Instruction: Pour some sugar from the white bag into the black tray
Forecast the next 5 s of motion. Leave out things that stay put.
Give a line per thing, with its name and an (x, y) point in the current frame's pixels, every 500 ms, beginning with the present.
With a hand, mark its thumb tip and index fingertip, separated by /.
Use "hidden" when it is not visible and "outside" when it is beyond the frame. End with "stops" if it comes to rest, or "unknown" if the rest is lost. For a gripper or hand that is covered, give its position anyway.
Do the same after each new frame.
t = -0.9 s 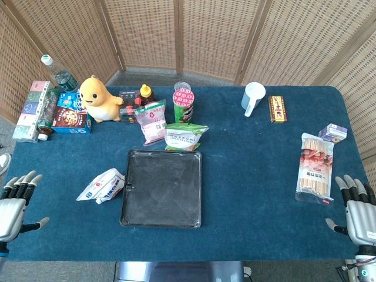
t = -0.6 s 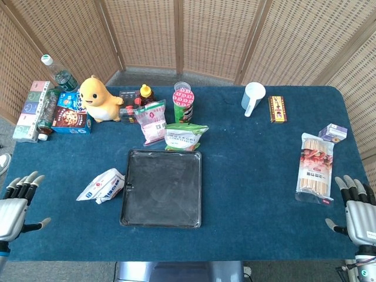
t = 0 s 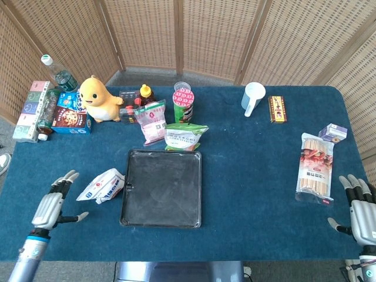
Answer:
white sugar bag: (104, 186) (104, 186) (106, 184) (106, 185) (104, 186) (101, 180) (119, 176) (122, 175) (125, 172) stops
left hand: (88, 213)/(78, 173) (104, 208)/(94, 170) (114, 202)/(105, 166) (111, 201)/(105, 171) (107, 201)/(102, 173) (99, 193)/(102, 167) (107, 181)/(119, 163) (112, 175)/(130, 165) (116, 169)/(138, 166) (117, 166)/(142, 169) (117, 166)/(139, 165)
right hand: (328, 219)/(340, 177) (333, 218)/(346, 176) stops

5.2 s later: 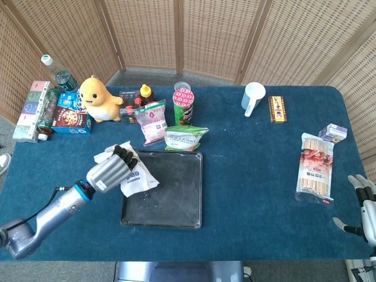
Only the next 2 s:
white sugar bag: (128, 169) (113, 170) (105, 167) (113, 170) (116, 181)
left hand: (117, 166)/(137, 161) (105, 182)/(110, 157) (102, 183)/(100, 154) (109, 187)/(105, 152) (107, 197)/(106, 155)
right hand: (334, 218)/(349, 176) (331, 219)/(345, 177) (329, 219)/(342, 177) stops

